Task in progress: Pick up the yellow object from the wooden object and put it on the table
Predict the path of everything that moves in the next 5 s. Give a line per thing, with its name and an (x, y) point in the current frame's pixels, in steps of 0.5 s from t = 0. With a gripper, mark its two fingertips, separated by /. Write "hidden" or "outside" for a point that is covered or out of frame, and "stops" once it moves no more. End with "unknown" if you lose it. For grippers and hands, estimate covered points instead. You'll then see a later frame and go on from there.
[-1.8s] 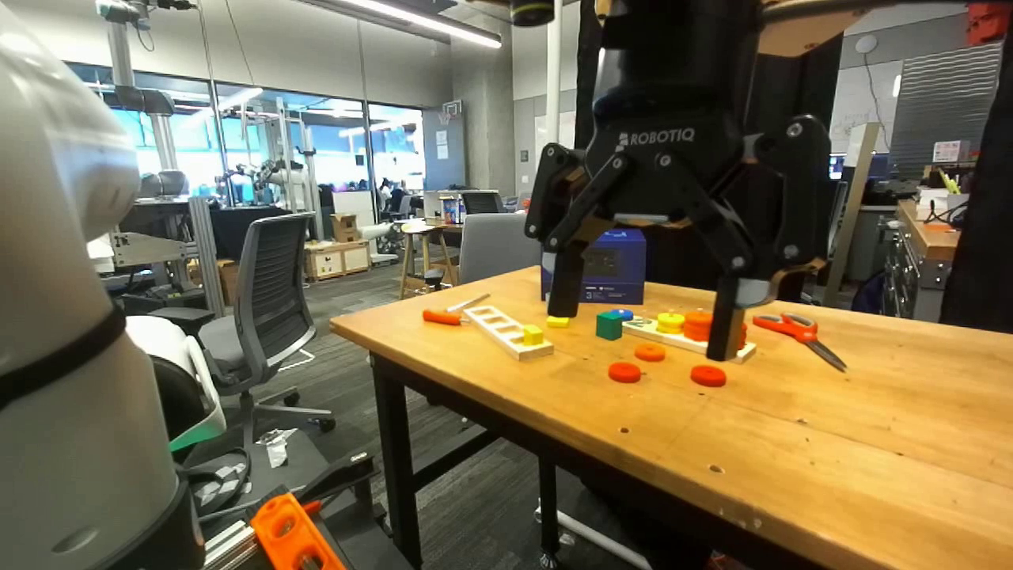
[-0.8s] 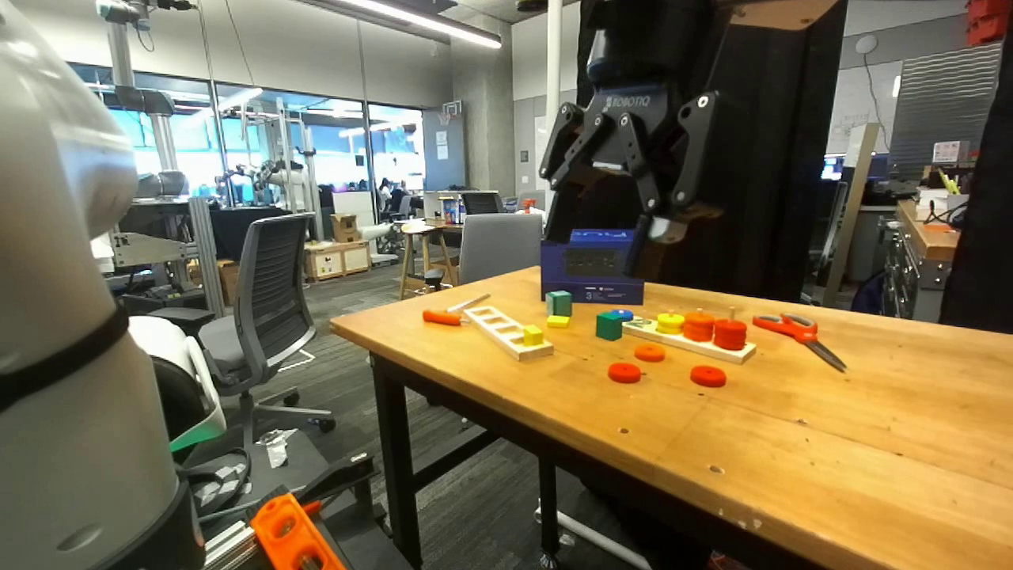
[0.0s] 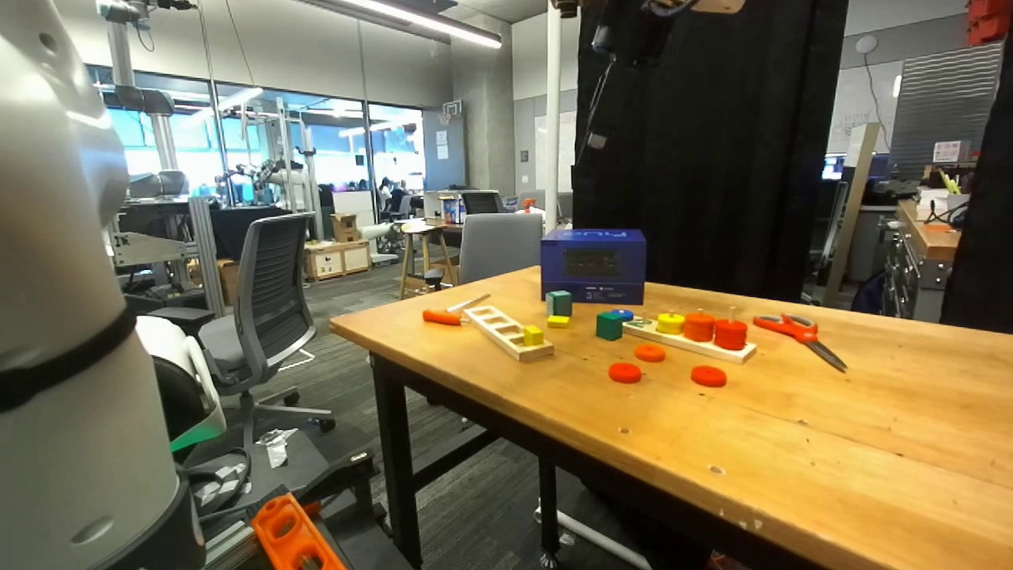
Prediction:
gripper: (588, 168)/(588, 158) (589, 191)/(611, 186) (610, 216)/(643, 211) (620, 244)/(652, 239) (654, 272)/(681, 266) (667, 289)/(692, 282) (666, 304)/(691, 295) (663, 311)/(687, 301) (664, 317)/(688, 307) (666, 324)/(690, 312) (674, 333)/(691, 322)

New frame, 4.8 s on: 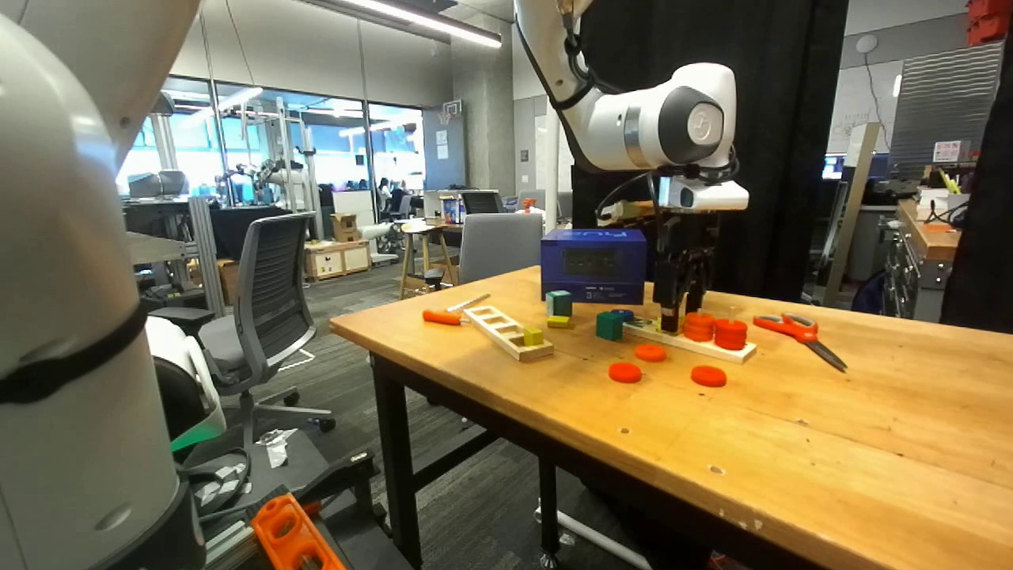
yellow round disc: (671, 323) (679, 320) (679, 320) (677, 314) (669, 296) (657, 286) (639, 296) (618, 315) (598, 335) (591, 341) (587, 345)
gripper: (669, 329)/(692, 316) (681, 330)/(692, 323) (681, 330)/(692, 323) (678, 324)/(689, 316) (670, 304)/(681, 297) (661, 296)/(672, 289) (641, 298)/(650, 292) (622, 334)/(631, 325) (599, 350)/(607, 340) (588, 353)/(597, 343) (583, 345)/(603, 324)

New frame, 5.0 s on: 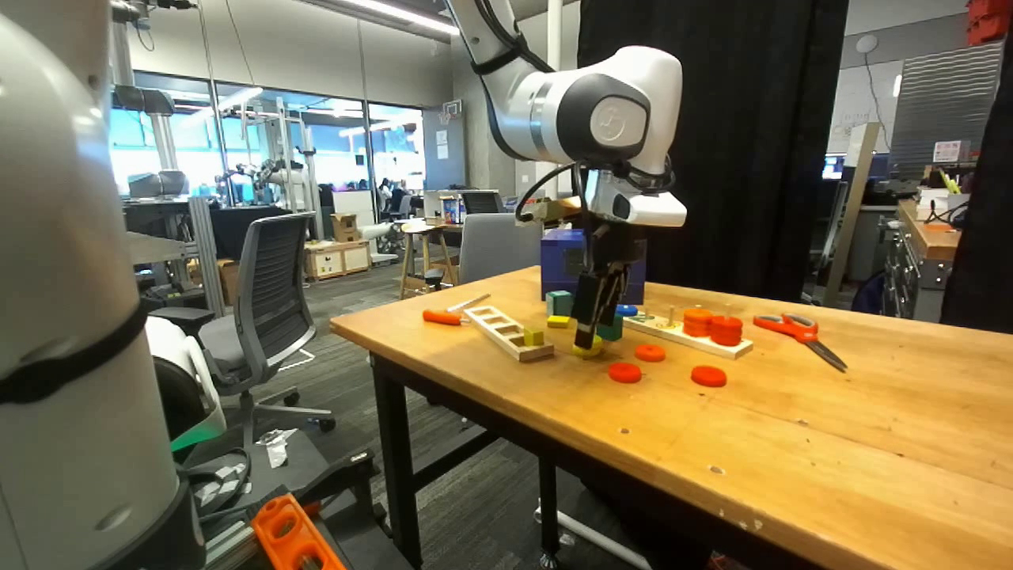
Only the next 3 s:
gripper: (583, 345)/(603, 324) (574, 288)/(587, 274) (540, 185)/(530, 194) (540, 148)/(496, 165) (513, 138)/(447, 157) (485, 104)/(419, 110) (482, 109)/(417, 115)

